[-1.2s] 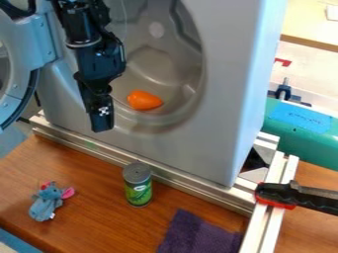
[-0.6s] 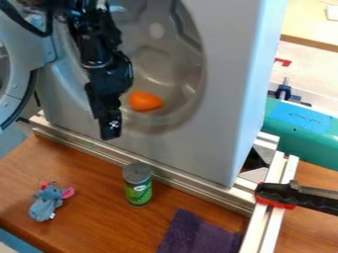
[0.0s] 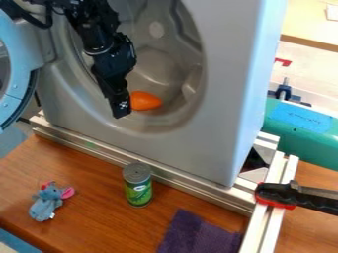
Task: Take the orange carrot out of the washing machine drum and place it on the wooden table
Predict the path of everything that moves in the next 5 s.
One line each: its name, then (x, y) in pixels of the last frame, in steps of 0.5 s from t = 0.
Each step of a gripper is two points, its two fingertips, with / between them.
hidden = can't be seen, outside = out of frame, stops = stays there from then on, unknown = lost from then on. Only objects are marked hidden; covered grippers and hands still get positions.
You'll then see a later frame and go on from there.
orange carrot: (145, 101) (145, 101) (145, 101) (133, 105) (113, 111) (99, 161) (102, 210) (109, 235) (112, 233) (113, 228) (114, 222)
black robot gripper: (123, 116)/(117, 98) (135, 108)/(129, 92) (147, 112)/(141, 95) (137, 118)/(132, 100) (117, 124)/(113, 107) (100, 175)/(97, 156) (101, 227)/(99, 205) (109, 251)/(107, 229) (114, 243)/(109, 222) (117, 231)/(109, 211) (120, 219)/(109, 200)

